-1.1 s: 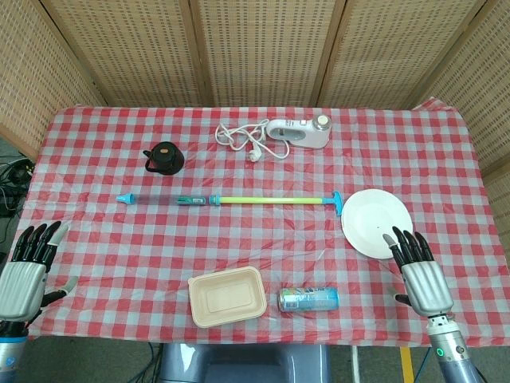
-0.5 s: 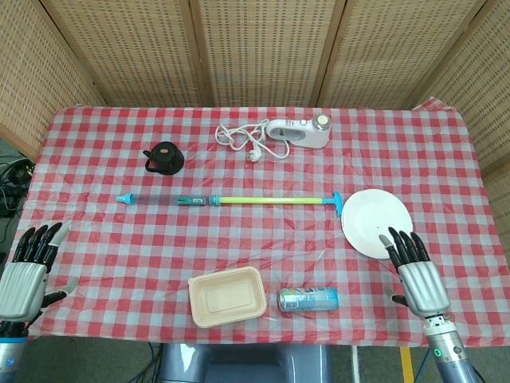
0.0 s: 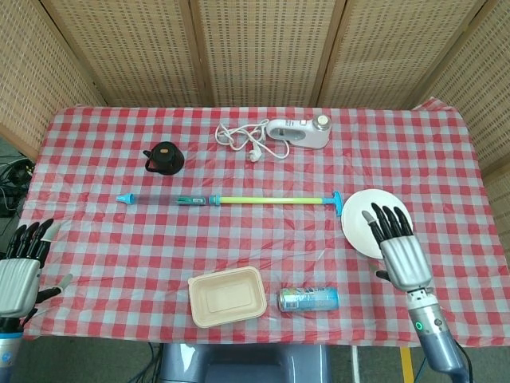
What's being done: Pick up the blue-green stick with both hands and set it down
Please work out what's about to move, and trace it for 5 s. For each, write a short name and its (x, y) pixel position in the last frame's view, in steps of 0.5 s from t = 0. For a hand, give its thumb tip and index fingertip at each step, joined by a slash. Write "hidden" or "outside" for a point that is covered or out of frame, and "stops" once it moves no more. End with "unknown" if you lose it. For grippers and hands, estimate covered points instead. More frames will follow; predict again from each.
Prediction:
blue-green stick (water pump toy): (229, 200) (229, 200) (229, 200) (229, 200) (229, 200) (229, 201) (224, 200) (216, 193) (212, 193) stops
left robot hand: (71, 275)/(60, 222) (67, 269)/(53, 217) (66, 264)/(51, 213) (67, 263)/(53, 211) (65, 262)/(52, 210) (64, 260)/(51, 209) (65, 261)/(53, 210) (66, 257)/(54, 204) (70, 236)/(61, 181) (79, 213)/(77, 172) (86, 205)/(88, 174)
right robot hand: (371, 266)/(363, 212) (337, 232)/(328, 196) (324, 214)/(317, 188) (322, 206)/(319, 183) (322, 207)/(319, 189) (326, 208)/(322, 192) (322, 207)/(318, 191) (320, 206)/(316, 189) (324, 208)/(320, 191) stops

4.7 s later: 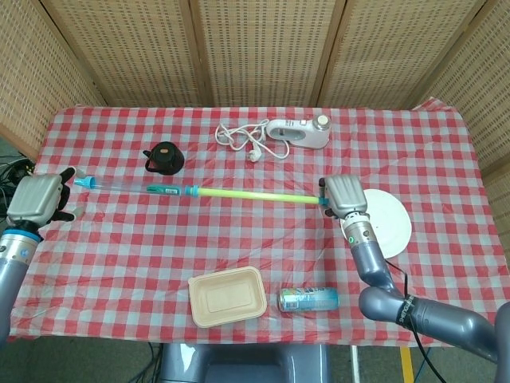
blue-green stick (water pump toy): (210, 192) (209, 192) (209, 193) (210, 195) (210, 201) (215, 208) (219, 212) (222, 217) (224, 219) (227, 222) (232, 226)
left robot hand: (83, 208)/(85, 175) (87, 203)/(91, 174) (92, 199)/(95, 174) (95, 197)/(96, 180) (102, 203)/(106, 186) (123, 210)/(127, 192) (140, 215)/(144, 199) (150, 220)/(154, 203) (155, 223)/(159, 206) (160, 225)/(164, 209) (164, 231)/(173, 200)
right robot hand: (325, 207)/(322, 191) (325, 208)/(321, 191) (324, 208)/(321, 191) (325, 209)/(322, 192) (318, 214)/(315, 198) (308, 219)/(302, 204) (298, 223)/(291, 208) (292, 226)/(285, 211) (289, 228)/(283, 213) (288, 229)/(283, 213) (298, 230)/(289, 203)

